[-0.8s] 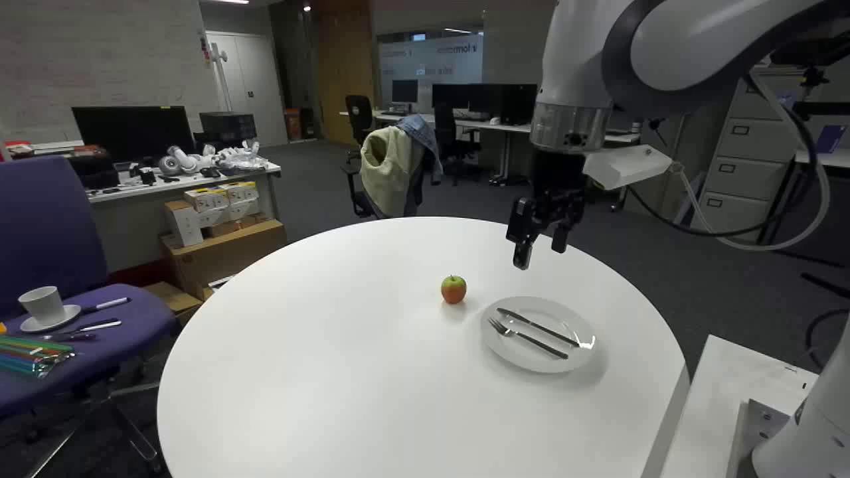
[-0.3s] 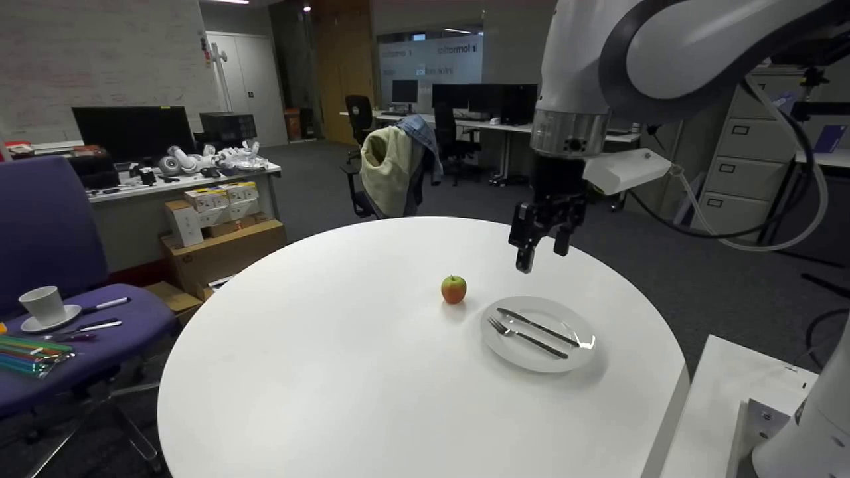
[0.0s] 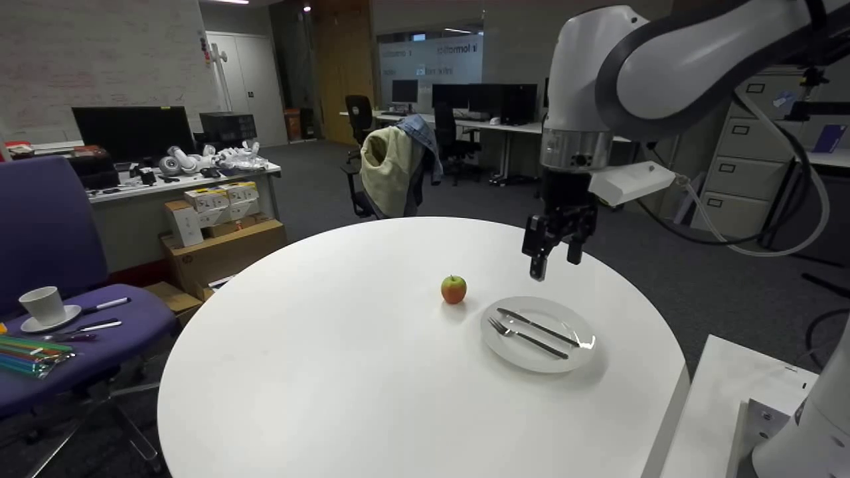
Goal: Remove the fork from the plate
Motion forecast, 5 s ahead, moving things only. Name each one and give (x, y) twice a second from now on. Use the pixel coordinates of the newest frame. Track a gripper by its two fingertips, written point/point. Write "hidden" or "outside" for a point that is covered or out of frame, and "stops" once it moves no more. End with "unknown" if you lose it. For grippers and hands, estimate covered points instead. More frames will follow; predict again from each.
gripper: (570, 262)/(537, 278) (591, 272)/(567, 291) (590, 277)/(570, 298) (584, 276)/(564, 298) (565, 281)/(544, 300) (551, 298)/(529, 315) (536, 306)/(514, 322) (535, 308)/(513, 324) (532, 312)/(510, 328) (525, 319)/(504, 336) (519, 325)/(498, 341)

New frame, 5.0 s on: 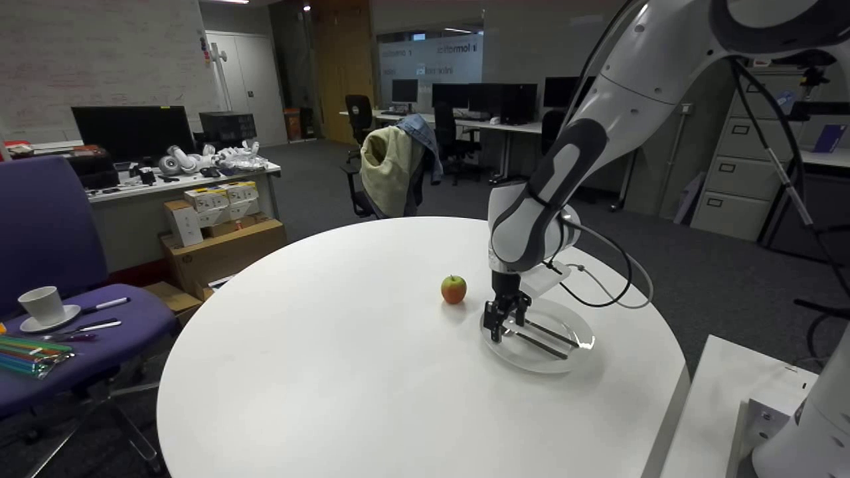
silver fork: (526, 339) (525, 339) (524, 340) (524, 341) (525, 341) (516, 341) (484, 344) (453, 348) (431, 355) (416, 366) (404, 376)
gripper: (519, 325)/(498, 341) (516, 326)/(495, 343) (517, 334)/(497, 349) (523, 340)/(511, 347) (525, 341)/(521, 343) (524, 340)/(520, 341) (498, 332)/(495, 335) (453, 341)/(450, 344) (425, 370)/(421, 373) (408, 377)/(403, 379) (414, 364)/(400, 375)

